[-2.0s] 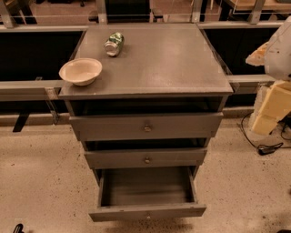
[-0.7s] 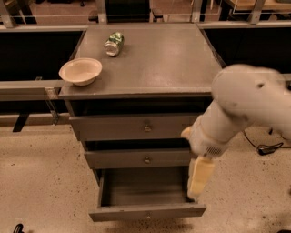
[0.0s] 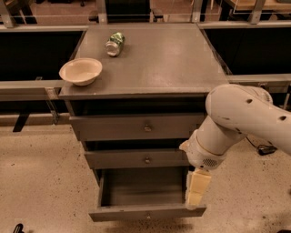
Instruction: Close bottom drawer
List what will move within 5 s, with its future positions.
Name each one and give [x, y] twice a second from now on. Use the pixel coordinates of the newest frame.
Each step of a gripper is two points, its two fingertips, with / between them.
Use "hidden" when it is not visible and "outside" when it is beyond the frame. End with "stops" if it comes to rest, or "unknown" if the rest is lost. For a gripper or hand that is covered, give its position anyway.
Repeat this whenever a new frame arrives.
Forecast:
robot gripper with yellow fingers: [179, 147]/[191, 209] [168, 161]/[176, 214] [163, 175]/[168, 226] [159, 182]/[163, 231] [154, 190]/[162, 231] [153, 188]/[160, 231] [153, 187]/[160, 231] [154, 192]/[160, 231] [156, 206]/[156, 224] [157, 213]/[157, 223] [158, 220]/[158, 223]

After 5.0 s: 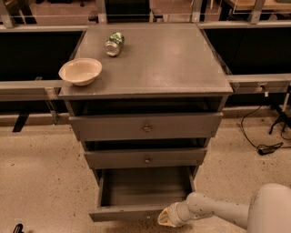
gray drawer with small knob: [147, 194] [147, 194] [147, 194] [147, 194] [147, 194] [147, 194] [147, 186] stops
robot gripper with yellow fingers: [158, 220]/[158, 223] [159, 221]/[159, 223] [159, 220]/[159, 222] [159, 219]/[159, 221] [159, 219]/[159, 221] [159, 216]/[159, 228] [161, 202]/[167, 231] [160, 203]/[166, 231] [156, 210]/[159, 227] [154, 213]/[154, 218] [155, 208]/[155, 211]

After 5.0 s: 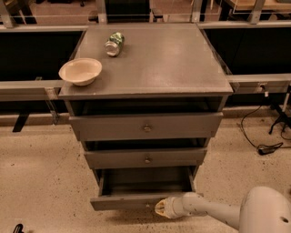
gray drawer with small knob: [147, 186] [147, 186] [147, 186] [147, 186] [147, 186] [146, 177] stops
robot gripper with yellow fingers: [155, 208]/[155, 211] [156, 207]/[156, 209] [156, 207]/[156, 209] [156, 206]/[156, 211] [156, 203]/[156, 218] [158, 190]/[160, 226] [157, 192]/[158, 222] [156, 197]/[157, 211] [156, 197]/[156, 199] [156, 196]/[156, 200] [157, 195]/[156, 203]

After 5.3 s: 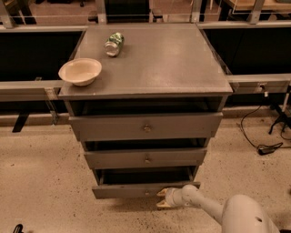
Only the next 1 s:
gray drawer with small knob: [146, 177] [146, 174] [146, 170]
robot gripper with yellow fingers: [157, 195]/[156, 205] [158, 189]/[160, 214] [161, 181]/[162, 217]

